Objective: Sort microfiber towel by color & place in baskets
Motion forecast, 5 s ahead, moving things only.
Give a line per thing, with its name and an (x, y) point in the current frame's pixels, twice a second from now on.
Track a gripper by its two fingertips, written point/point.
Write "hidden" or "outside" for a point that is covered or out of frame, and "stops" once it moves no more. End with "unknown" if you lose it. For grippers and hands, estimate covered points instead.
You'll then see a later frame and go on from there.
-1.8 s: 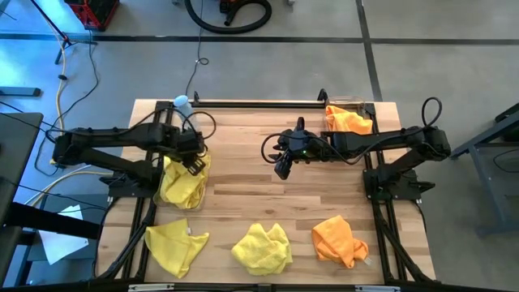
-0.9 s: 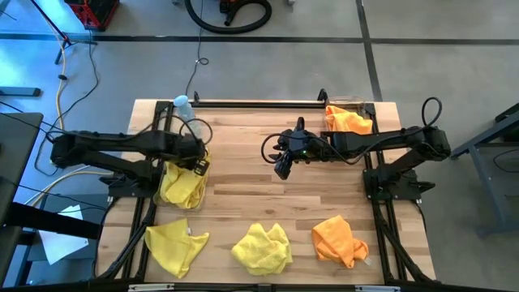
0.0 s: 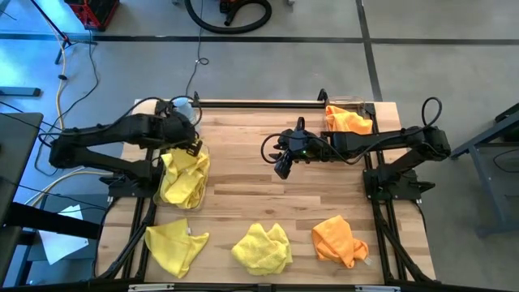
orange microfiber towel: (338, 242) (338, 242) (338, 242) (338, 242) (338, 242) (338, 242) (329, 216) (310, 152) (339, 121) (344, 124) (345, 127)
robot's left gripper: (187, 137)/(187, 137) (189, 163)/(189, 163) (193, 156)/(193, 156) (194, 152)/(194, 152) (196, 151)/(196, 151) (197, 156)/(197, 156) (198, 156)/(198, 156) (198, 156)/(198, 156) (198, 151)/(198, 151) stops
robot's right gripper: (270, 155)/(274, 148) (270, 154)/(274, 147) (270, 154)/(274, 147) (298, 179)/(304, 174) (335, 224)/(344, 223) (331, 246)/(347, 246) (312, 223)/(318, 222) (301, 158)/(302, 158) (340, 124)/(340, 124) (358, 132)/(358, 132) (355, 140)/(355, 140)

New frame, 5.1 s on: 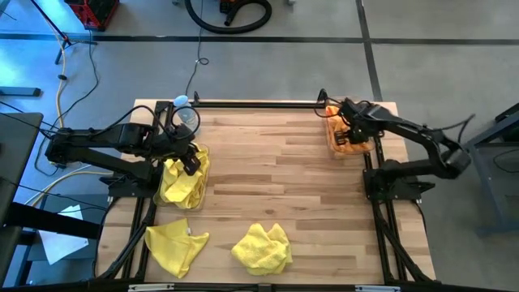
yellow microfiber towel with tag: (174, 247) (174, 247) (174, 247) (174, 247) (174, 247) (174, 247) (174, 247) (174, 247) (176, 246) (181, 243) (199, 240)
robot's left gripper: (199, 151)/(199, 151) (199, 151)/(199, 151) (198, 151)/(199, 151) (199, 151)/(199, 151) (199, 152)/(199, 152) (207, 154)/(207, 154) (209, 193)/(209, 193) (182, 231)/(182, 231) (166, 245)/(173, 249) (171, 249)/(183, 254) (195, 263)/(196, 263)
robot's right gripper: (354, 141)/(354, 140) (348, 142)/(352, 142) (350, 141)/(359, 141) (342, 126)/(350, 126) (339, 129)/(348, 129) (337, 126)/(345, 126) (301, 163)/(307, 162) (296, 204)/(304, 203) (296, 209)/(303, 209) (299, 217)/(305, 213) (304, 225)/(310, 218)

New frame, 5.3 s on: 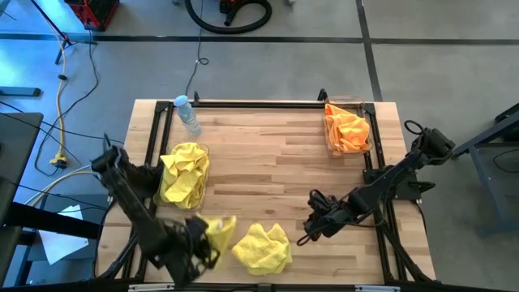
yellow microfiber towel with tag: (210, 238) (190, 174) (190, 171) (190, 169) (193, 168) (198, 167) (203, 166) stops
clear plastic basket: (184, 178) (184, 178) (185, 176) (187, 175) (190, 175) (194, 175) (198, 176) stops
crumpled yellow microfiber towel: (184, 176) (184, 176) (185, 176) (186, 176) (189, 177) (193, 177) (198, 178) stops
robot's left gripper: (209, 245)/(209, 245) (186, 179)/(186, 179) (182, 183)/(182, 183) (186, 179)/(186, 179) (195, 181)/(196, 185) (198, 181)/(202, 186) (194, 176)/(200, 181) (193, 179)/(200, 183) (206, 202)/(210, 207) (203, 204)/(204, 213) (201, 202)/(200, 211)
robot's right gripper: (304, 224)/(309, 217) (299, 217)/(305, 212) (294, 205)/(301, 202) (289, 194)/(297, 193) (287, 191)/(295, 191) (287, 191)/(295, 191) (289, 200)/(296, 197) (292, 210)/(297, 204) (284, 214)/(287, 206) (268, 200)/(272, 190) (280, 216)/(288, 209)

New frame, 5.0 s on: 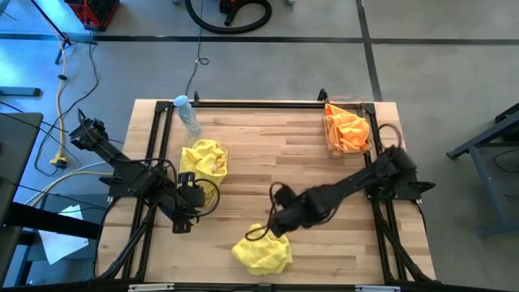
yellow microfiber towel: (261, 248) (261, 248) (260, 247) (266, 243) (286, 222) (286, 212) (289, 207) (273, 196) (223, 177) (190, 166) (195, 169)
robot's left gripper: (201, 202)/(200, 211) (200, 202)/(199, 210) (200, 202)/(200, 211) (217, 209)/(218, 218) (252, 198)/(255, 214) (293, 187)/(297, 204) (294, 191)/(298, 206) (290, 191)/(291, 191) (217, 148)/(217, 148) (194, 152)/(194, 152) (210, 166)/(211, 167)
robot's right gripper: (280, 216)/(288, 209) (273, 250)/(283, 246) (281, 257)/(283, 256) (289, 236)/(289, 236) (306, 210)/(306, 210) (296, 201)/(296, 201) (296, 198)/(296, 198) (296, 189)/(296, 187) (293, 181)/(299, 172) (285, 177)/(292, 169) (284, 177)/(291, 169)

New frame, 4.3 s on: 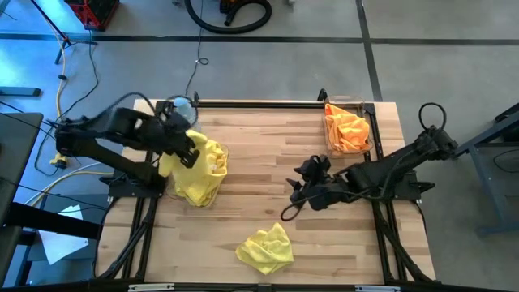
yellow microfiber towel: (188, 165) (193, 168) (198, 172) (201, 173) stops
robot's left gripper: (194, 144)/(194, 144) (209, 165)/(209, 165) (211, 168)/(215, 170) (208, 162)/(213, 165) (198, 156)/(204, 159) (195, 160)/(202, 163) (191, 158)/(198, 161) (199, 173)/(205, 175) (196, 169)/(202, 172) (206, 176)/(212, 180) (245, 220)/(246, 228)
robot's right gripper: (288, 179)/(295, 170) (284, 177)/(291, 169) (284, 177)/(291, 169) (284, 180)/(291, 171) (284, 180)/(291, 171) (284, 177)/(291, 169) (284, 175)/(291, 167) (283, 175)/(291, 168) (283, 175)/(291, 168) (288, 192)/(295, 183) (301, 210)/(307, 201)

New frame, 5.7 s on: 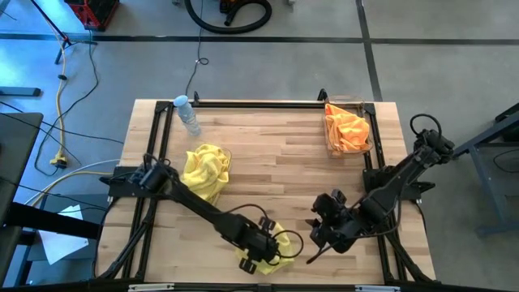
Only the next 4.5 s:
yellow microfiber towel: (204, 174) (204, 174) (204, 174) (203, 176) (202, 178) (201, 180) (200, 182) (197, 184) stops
pale yellow microfiber towel: (266, 249) (258, 235) (250, 213) (222, 182) (205, 173) (203, 175) (200, 177) (197, 179) stops
robot's left gripper: (269, 246)/(265, 253) (259, 248)/(258, 249) (248, 215)/(248, 215) (220, 174)/(220, 174) (198, 164)/(198, 164) (201, 179)/(201, 179) (194, 182)/(194, 182) (193, 187)/(193, 187) (193, 185)/(193, 185) (194, 184)/(198, 185)
robot's right gripper: (307, 220)/(312, 211) (310, 218)/(315, 209) (306, 213)/(312, 204) (308, 217)/(310, 213) (306, 199)/(307, 198) (304, 196)/(304, 195) (303, 196)/(304, 196) (304, 201)/(304, 200) (305, 205)/(305, 205) (305, 207)/(305, 207)

